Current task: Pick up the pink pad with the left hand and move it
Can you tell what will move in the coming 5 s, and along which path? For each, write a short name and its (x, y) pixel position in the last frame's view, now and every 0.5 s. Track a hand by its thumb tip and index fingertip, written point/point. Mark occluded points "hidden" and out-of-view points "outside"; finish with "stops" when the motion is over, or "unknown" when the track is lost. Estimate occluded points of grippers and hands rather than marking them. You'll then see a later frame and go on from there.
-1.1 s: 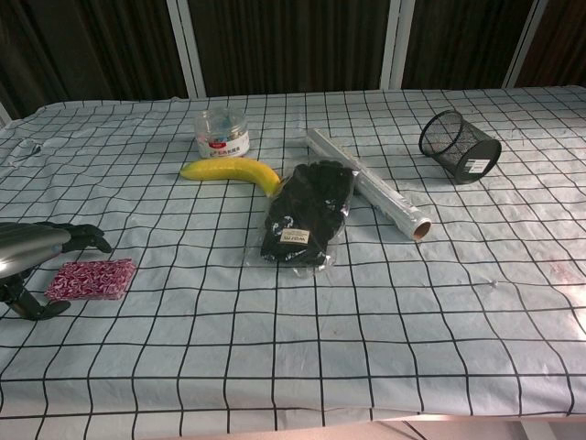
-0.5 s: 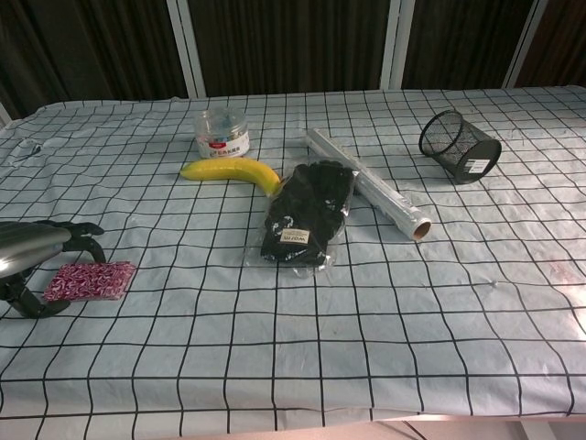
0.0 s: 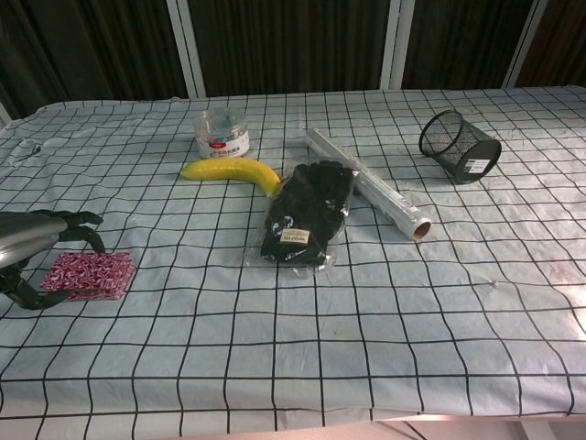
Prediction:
pink patterned pad: (87, 271) (27, 245) (4, 256) (6, 265) stops
pink patterned pad: (93, 280) (93, 280) (93, 280) (93, 280) (93, 280) (93, 280) (93, 280) (92, 281) (85, 276) (38, 276) (0, 303)
left robot hand: (70, 292)/(103, 253) (19, 268)/(40, 229) (0, 278)/(15, 225) (20, 286)/(52, 224) (49, 297)/(90, 241) (62, 305)/(97, 259) (64, 305)/(96, 264) (66, 303)/(96, 265) (60, 296)/(89, 257) (39, 286)/(70, 245) outside

